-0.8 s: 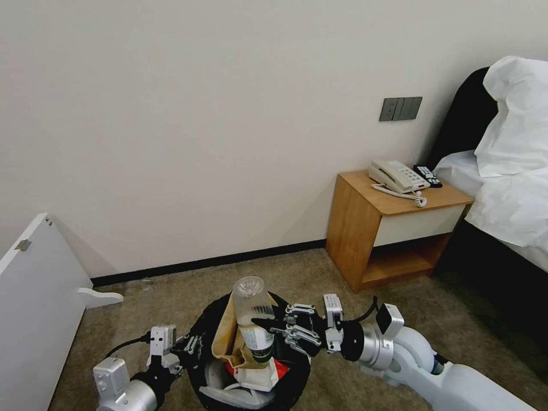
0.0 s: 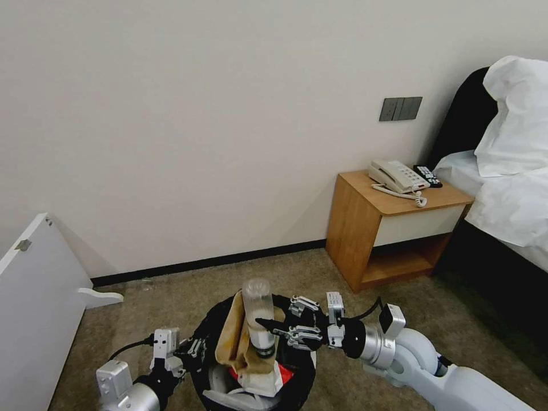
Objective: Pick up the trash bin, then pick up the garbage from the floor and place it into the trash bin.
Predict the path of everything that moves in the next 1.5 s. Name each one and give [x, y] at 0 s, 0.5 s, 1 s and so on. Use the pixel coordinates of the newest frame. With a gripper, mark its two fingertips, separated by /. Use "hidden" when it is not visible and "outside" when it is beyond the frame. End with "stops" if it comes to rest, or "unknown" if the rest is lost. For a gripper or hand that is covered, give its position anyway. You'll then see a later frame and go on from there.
clear plastic bottle with label: [259, 318] [266, 354] [266, 357] [255, 354]
robot's right gripper: [265, 301]/[262, 322] [270, 296]/[265, 335] [268, 298]/[263, 337] [350, 248]/[324, 263]

